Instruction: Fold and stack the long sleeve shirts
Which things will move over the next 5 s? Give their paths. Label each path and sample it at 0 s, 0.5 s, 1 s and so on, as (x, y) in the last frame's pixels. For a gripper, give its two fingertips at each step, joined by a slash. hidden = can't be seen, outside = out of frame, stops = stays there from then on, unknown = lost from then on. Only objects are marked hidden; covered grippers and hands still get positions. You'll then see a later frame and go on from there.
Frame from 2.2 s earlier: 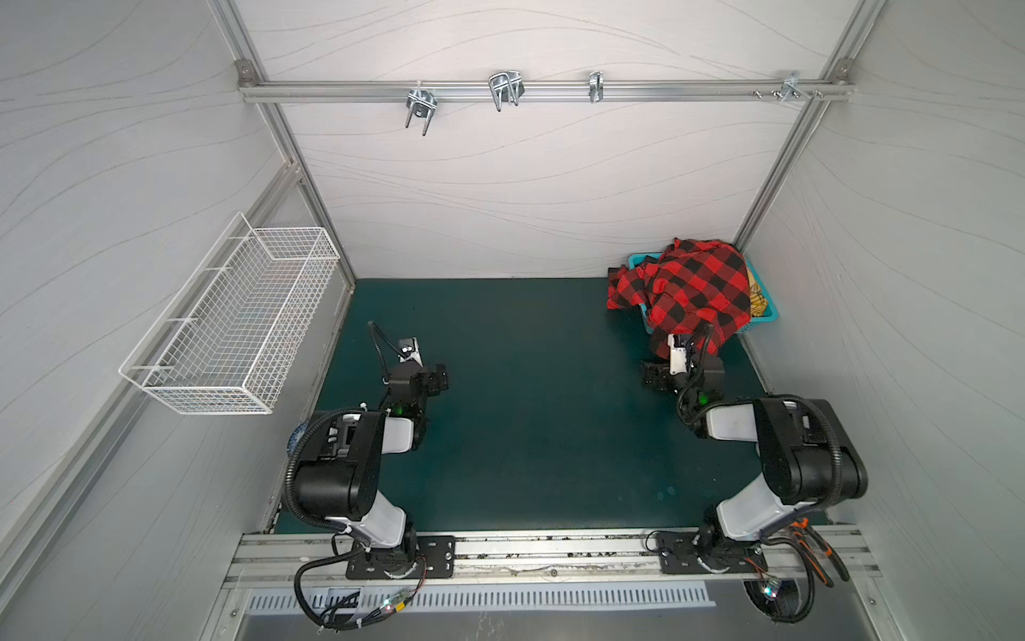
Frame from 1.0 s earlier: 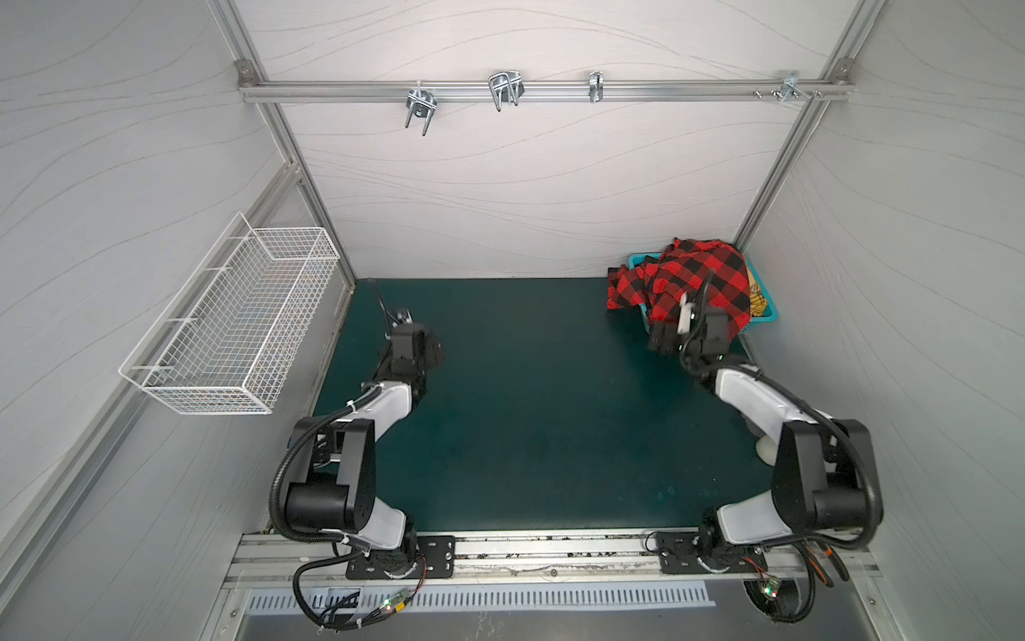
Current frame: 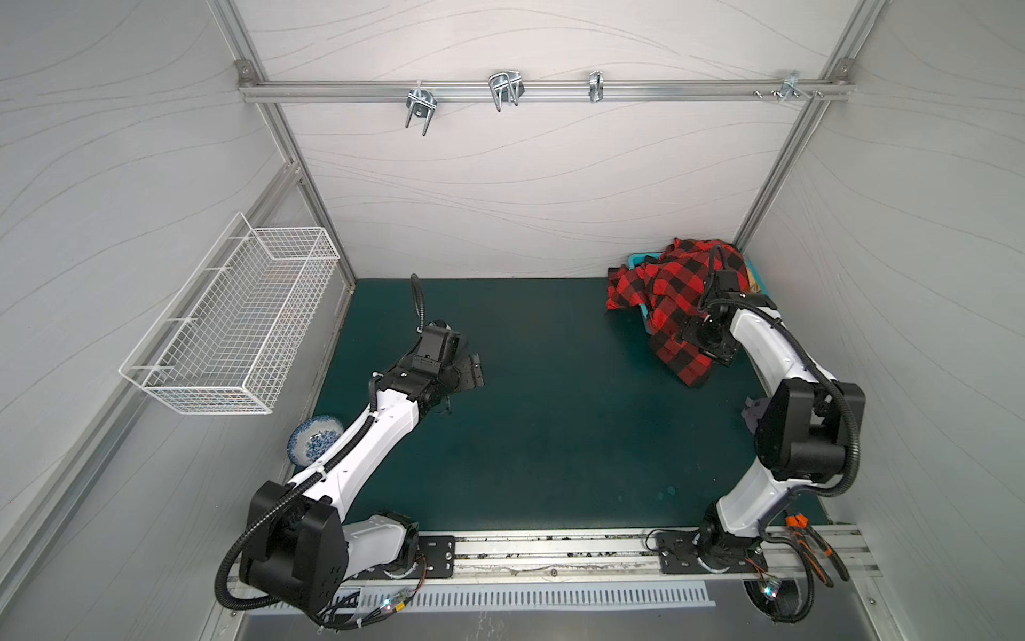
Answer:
red and black plaid shirt: (687, 300) (685, 301) (674, 304) (653, 308) (600, 329) (592, 353) (597, 350) (586, 341) (522, 335) (501, 379) (490, 377)
left gripper: (469, 389)/(482, 377) (471, 391)/(484, 378) (471, 392)/(484, 379) (467, 392)/(480, 379) (460, 390)/(474, 378) (493, 396)/(504, 382) (515, 380)/(525, 367) (503, 335)/(508, 328) (447, 325)/(451, 319) (447, 401)/(454, 393) (439, 377)/(445, 370)
right gripper: (684, 341)/(695, 327) (668, 314)/(676, 303) (656, 279)/(661, 272) (629, 279)/(634, 274) (567, 362)/(572, 355) (582, 409)/(589, 402) (580, 426)/(588, 417) (629, 376)/(633, 370) (614, 331)/(616, 320) (591, 396)/(594, 379) (571, 396)/(572, 380)

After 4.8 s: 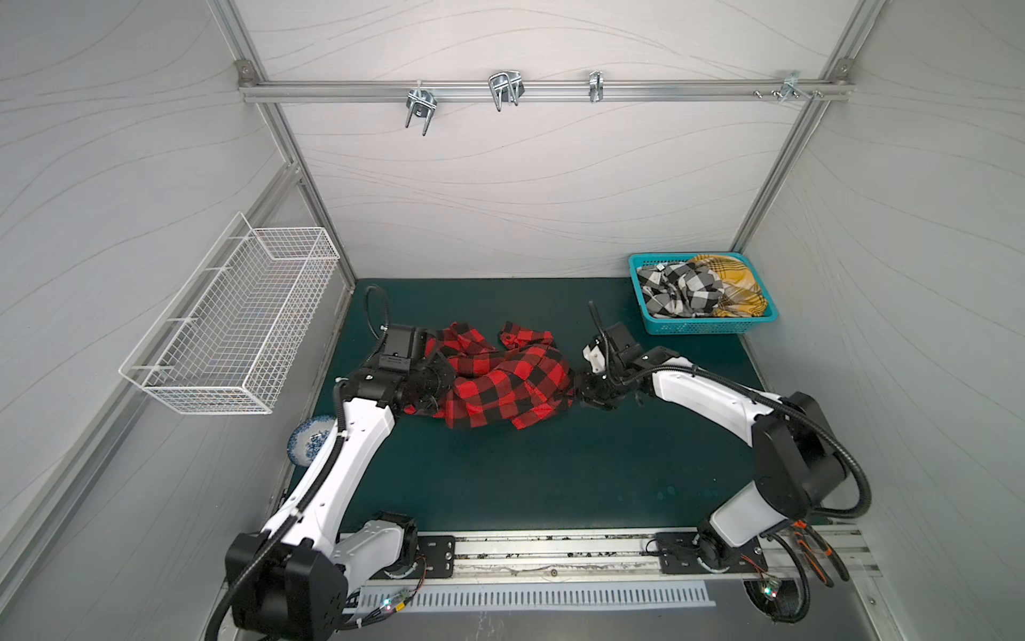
red and black plaid shirt: (493, 378) (484, 374) (481, 372) (481, 371) (511, 364) (562, 354) (559, 365) (557, 376) (556, 380) (556, 375) (580, 345)
left gripper: (439, 396)/(445, 388) (440, 349)/(444, 344) (439, 333)/(442, 329) (435, 337)/(438, 332) (447, 364)/(451, 360) (472, 405)/(476, 401) (455, 400)/(460, 395) (438, 395)/(444, 389) (429, 396)/(439, 386) (477, 359)/(482, 353) (569, 247)/(572, 240)
right gripper: (575, 396)/(577, 380) (564, 397)/(566, 381) (552, 409)/(555, 392) (559, 384)/(561, 374) (591, 371)/(593, 365) (637, 373)/(639, 367) (619, 406)/(625, 404) (601, 439)/(611, 442) (594, 449)/(607, 457) (599, 431)/(607, 439) (618, 418)/(625, 426)

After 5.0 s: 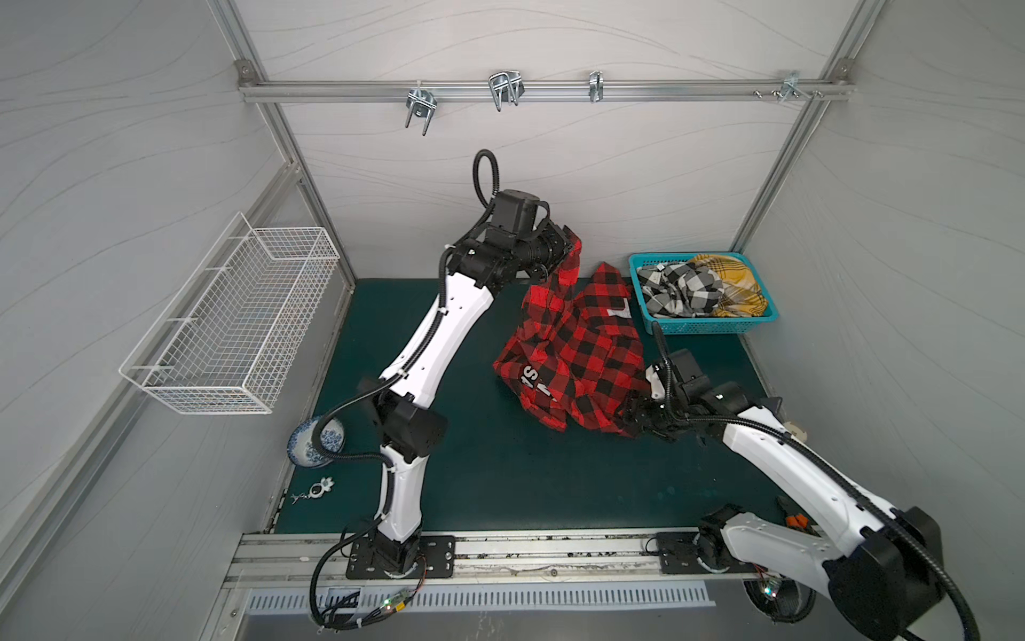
red and black plaid shirt: (580, 345) (583, 350) (586, 355) (586, 356) (588, 352) (543, 353) (480, 360) (471, 365) (515, 371) (533, 379) (531, 381)
left gripper: (569, 247)/(572, 240) (545, 325)/(555, 314) (522, 404)/(538, 388) (528, 423)/(546, 409) (533, 404)/(546, 395) (500, 380)/(507, 372) (459, 392)/(468, 383) (445, 436)/(454, 428) (444, 440)/(452, 432) (450, 444)/(458, 436) (451, 450)/(459, 442)
right gripper: (618, 418)/(625, 426) (611, 407)/(623, 413) (604, 395)/(622, 400) (600, 393)/(620, 398) (608, 380)/(623, 385) (611, 373)/(619, 369) (589, 382)/(595, 368) (530, 353)/(536, 356) (597, 354)/(603, 359) (591, 354)/(605, 365) (566, 354)/(578, 364)

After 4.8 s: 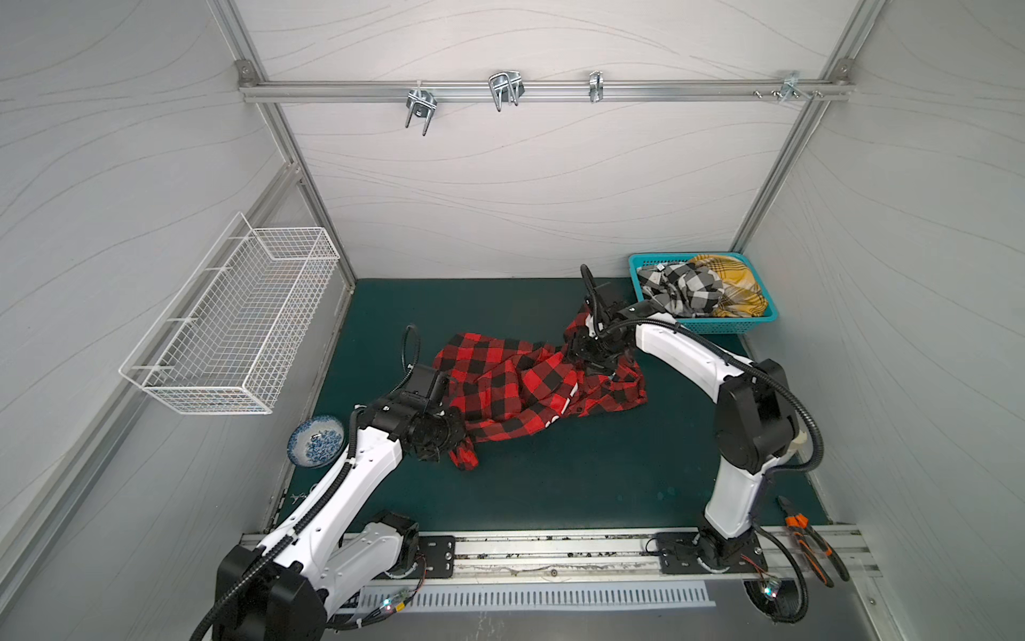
red and black plaid shirt: (532, 381) (530, 381) (528, 381) (520, 318) (515, 325) (516, 362) (519, 370) (519, 370) (524, 359) stops
left gripper: (450, 447)/(458, 439) (452, 454)/(460, 445) (451, 454)/(459, 445) (425, 354)/(430, 346) (428, 378)/(433, 372) (437, 446)/(446, 436) (431, 457)/(444, 441) (431, 458)/(448, 439) (425, 413)/(439, 400) (415, 401)/(429, 381) (399, 404)/(420, 377)
right gripper: (570, 356)/(585, 367) (559, 351)/(567, 361) (555, 337)/(560, 343) (593, 254)/(595, 258) (622, 321)/(624, 325) (627, 402)/(630, 410) (631, 405)/(637, 417) (586, 402)/(604, 410) (603, 398)/(619, 405) (606, 401)/(623, 408) (602, 407)/(620, 413)

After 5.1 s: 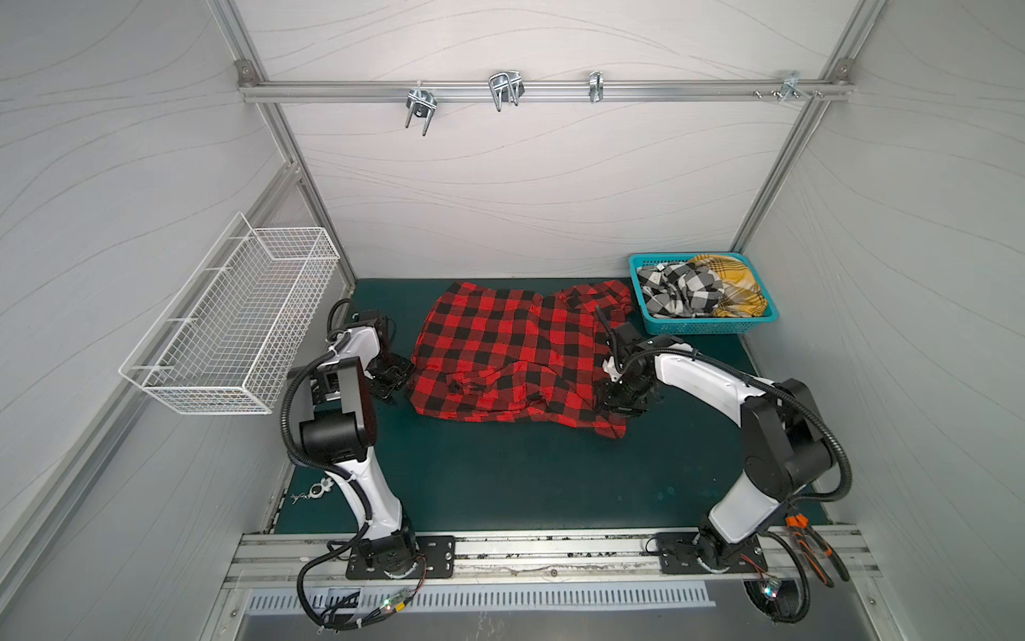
left gripper: (396, 399)/(416, 373) (426, 340)/(452, 319) (397, 418)/(421, 388) (406, 396)/(426, 371) (424, 366)/(437, 355) (410, 387)/(425, 369) (397, 404)/(413, 382) (398, 407)/(414, 386) (399, 413)/(416, 390) stops
right gripper: (602, 407)/(620, 413) (605, 404)/(623, 410) (605, 404)/(623, 410) (607, 411)/(624, 419) (610, 413)/(628, 421) (611, 416)/(629, 424) (613, 418)/(630, 426) (624, 417)/(638, 426) (592, 421)/(610, 423) (579, 419)/(597, 421) (576, 413)/(593, 416)

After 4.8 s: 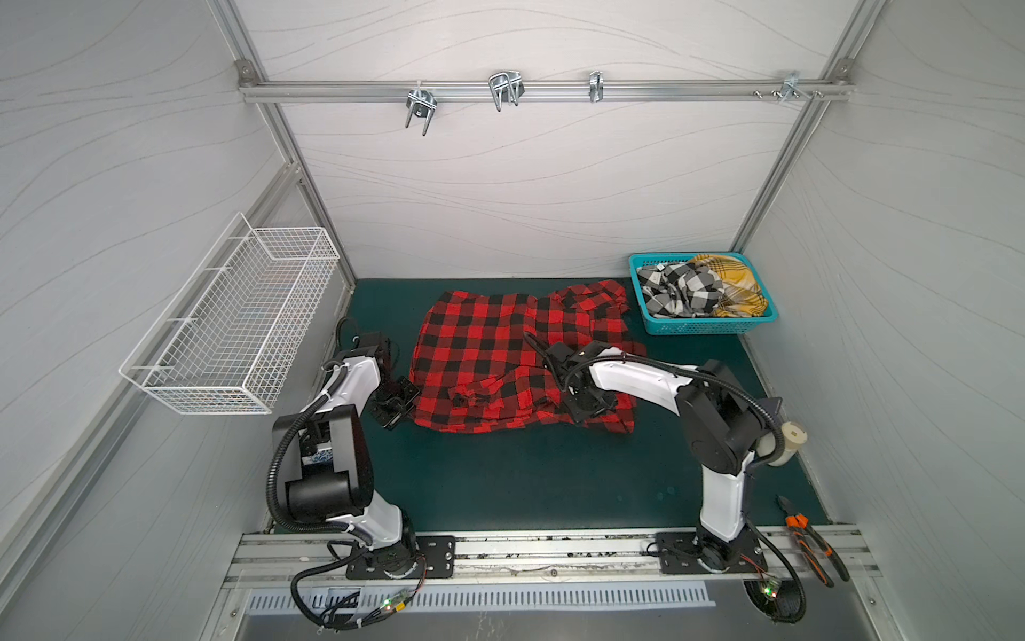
left gripper: (400, 420)/(420, 394) (400, 421)/(421, 394) (401, 427)/(420, 401) (402, 435)/(418, 411) (407, 401)/(422, 381) (412, 390)/(428, 373) (445, 384)/(465, 369) (473, 386)/(496, 372) (482, 402)/(508, 389) (504, 402)/(529, 389) (528, 401)/(552, 387)
right gripper: (575, 418)/(593, 420) (577, 408)/(593, 411) (590, 413)/(602, 416) (609, 428)/(617, 432) (612, 379)/(622, 383) (601, 372)/(614, 376) (593, 376)/(612, 379) (591, 383)/(614, 386) (594, 394)/(620, 396) stops

